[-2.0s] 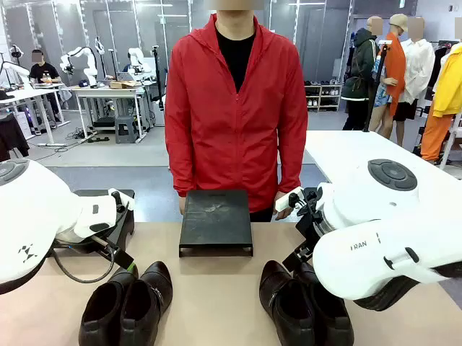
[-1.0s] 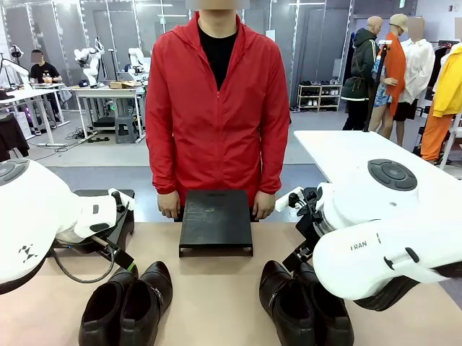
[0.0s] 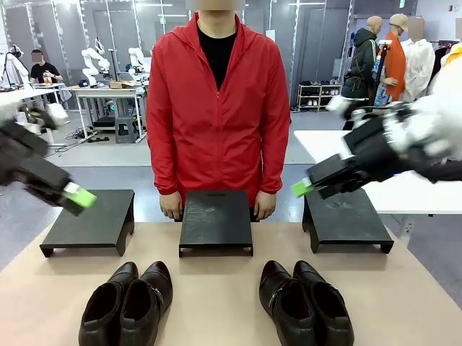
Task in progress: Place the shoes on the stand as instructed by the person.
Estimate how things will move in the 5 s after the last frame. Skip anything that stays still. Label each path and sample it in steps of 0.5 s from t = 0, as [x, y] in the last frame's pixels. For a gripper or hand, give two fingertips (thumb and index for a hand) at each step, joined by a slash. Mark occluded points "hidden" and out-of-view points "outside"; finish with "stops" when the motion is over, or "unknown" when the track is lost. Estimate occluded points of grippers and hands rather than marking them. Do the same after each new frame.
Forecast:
hand on the left: [180, 213]/[178, 220] [180, 214]/[178, 220] [180, 214]/[178, 221] [182, 214]/[180, 220] [171, 178]/[164, 184] [154, 113]/[139, 121] [144, 163]/[116, 175] [135, 171]/[105, 188] [134, 175]/[105, 194] [142, 169]/[115, 185] [147, 167]/[118, 180]
hand on the right: [255, 214]/[258, 220] [255, 214]/[258, 220] [255, 214]/[258, 220] [257, 215]/[259, 220] [263, 216]/[266, 222] [266, 218]/[270, 223] [263, 215]/[267, 221] [261, 211]/[265, 217] [260, 211]/[265, 216] [260, 216]/[263, 221] [279, 212]/[281, 218]
robot's left gripper: [90, 204]/[84, 211] outside outside outside outside outside outside outside outside [43, 254]/[17, 277] [114, 308]/[73, 313]
robot's right gripper: [318, 197]/[294, 192] [425, 192]/[424, 167] outside outside stops

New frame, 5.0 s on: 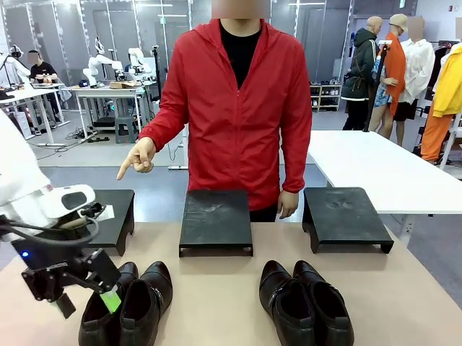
pair of black dress shoes: [126, 308] [126, 308] [126, 308] [126, 308] [126, 308] [126, 308] [126, 308] [126, 308] [127, 305] [129, 300] [88, 247]
hand on the left: [147, 167]/[118, 180] [149, 161]/[121, 175] [149, 160]/[122, 175] [148, 159]/[121, 174] [148, 159]/[121, 174] [158, 167]/[141, 180] [144, 157]/[117, 171] [135, 159]/[106, 174] [139, 157]/[110, 172] [148, 157]/[119, 172] [151, 153]/[122, 168]
hand on the right: [279, 212]/[281, 218] [270, 216]/[274, 221] [279, 216]/[281, 222] [276, 218]/[279, 223] [276, 218]/[279, 223] [276, 218]/[279, 223] [275, 216]/[279, 222] [263, 216]/[267, 222] [261, 216]/[265, 222] [271, 215]/[274, 221] [272, 218]/[276, 223]
robot's left gripper: [114, 308]/[73, 313] [125, 297]/[86, 296] [126, 300]/[86, 299] [126, 300]/[86, 300] [128, 301]/[89, 301] [137, 303]/[99, 303] [131, 309]/[104, 309] [126, 320]/[115, 320] [124, 321]/[119, 321] [123, 317]/[120, 317] [86, 254]/[83, 253]

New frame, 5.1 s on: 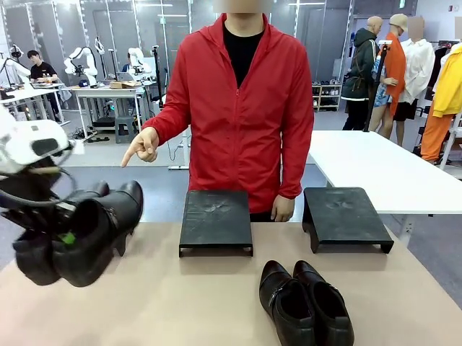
pair of black dress shoes: [78, 234] [46, 218] [49, 217] [53, 212] [61, 197] [79, 200] [81, 202] [83, 204] [84, 206] stops
hand on the left: [151, 152]/[122, 167] [151, 150]/[121, 164] [152, 148]/[122, 162] [153, 145]/[123, 158] [153, 138]/[122, 149] [154, 137]/[123, 149] [153, 138]/[123, 150] [152, 139]/[122, 152] [151, 141]/[120, 153] stops
robot's left gripper: [73, 245]/[70, 244] [30, 227]/[26, 227] [35, 238]/[32, 238] [39, 221]/[36, 221] [53, 204]/[50, 203] [70, 207]/[68, 207] [77, 207]/[74, 207] [78, 213]/[76, 213] [78, 215]/[75, 215] [79, 215]/[77, 215] [86, 211]/[70, 211]

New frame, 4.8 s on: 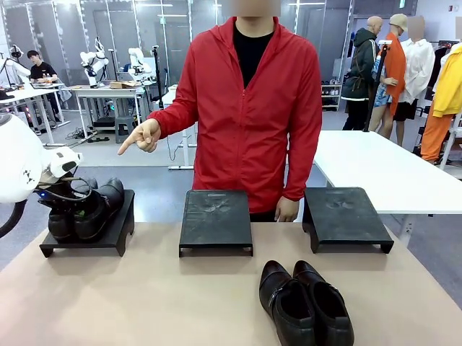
hand on the left: [149, 142]/[118, 154] [149, 142]/[118, 154] [151, 143]/[121, 157] [158, 153]/[137, 168] [175, 193]/[167, 199] [181, 207]/[176, 212] [183, 214]/[179, 220] [183, 217]/[180, 223] stops
hand on the right: [275, 219]/[279, 224] [275, 219]/[279, 224] [275, 219]/[279, 224] [274, 219]/[278, 224] [273, 218]/[276, 224] [270, 217]/[274, 223] [268, 217]/[272, 222] [267, 217]/[270, 222] [267, 218]/[271, 223] [273, 195]/[278, 201] [283, 156]/[289, 163]
robot's left gripper: [83, 214]/[73, 214] [90, 208]/[66, 207] [92, 204]/[64, 204] [92, 206]/[64, 206] [92, 206]/[64, 206] [91, 202]/[62, 202] [36, 174]/[8, 187] outside outside outside outside

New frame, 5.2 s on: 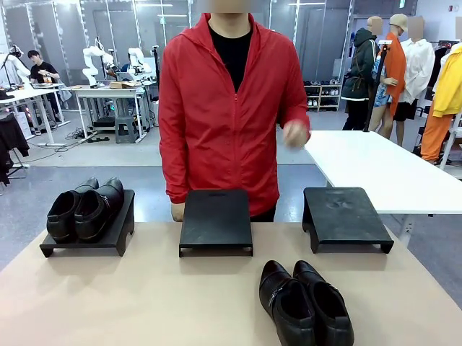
hand on the right: [287, 141]/[294, 148] [289, 162]/[306, 177] [292, 161]/[311, 178] [295, 157]/[313, 176] [298, 154]/[315, 175] [299, 150]/[315, 173] [298, 150]/[313, 172] [297, 150]/[312, 173] stops
robot's right gripper: outside outside outside outside outside outside/[456, 205] [378, 263]/[346, 234] [344, 284]/[306, 267] [337, 295]/[297, 286] [335, 304]/[295, 299] [321, 314]/[295, 312]

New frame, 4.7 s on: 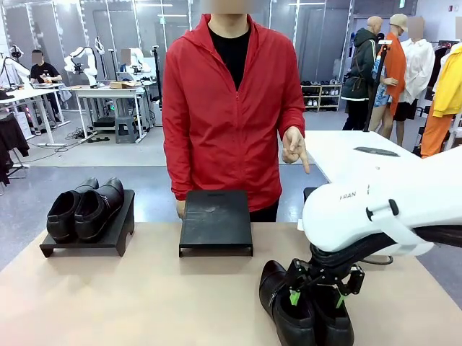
pair of black dress shoes: [306, 307] [306, 307] [306, 307] [317, 288] [349, 249] [385, 224] [387, 230] [380, 214] [370, 195] [357, 189] [350, 192]
hand on the right: [292, 150]/[308, 173] [294, 149]/[309, 172] [295, 147]/[310, 171] [295, 147]/[310, 171] [294, 147]/[309, 170] [292, 146]/[308, 169] [292, 147]/[308, 171] [291, 146]/[308, 169] [289, 145]/[307, 167] [288, 144]/[305, 166] [287, 142]/[306, 163]
robot's right gripper: [332, 307]/[293, 302] [310, 320]/[305, 320] [308, 319]/[304, 319] [314, 308]/[310, 308] [362, 248]/[359, 248] [392, 233]/[388, 233] [391, 241]/[388, 241] [390, 218]/[387, 218] [376, 202]/[374, 202] [363, 197]/[361, 197] [356, 201]/[354, 201]

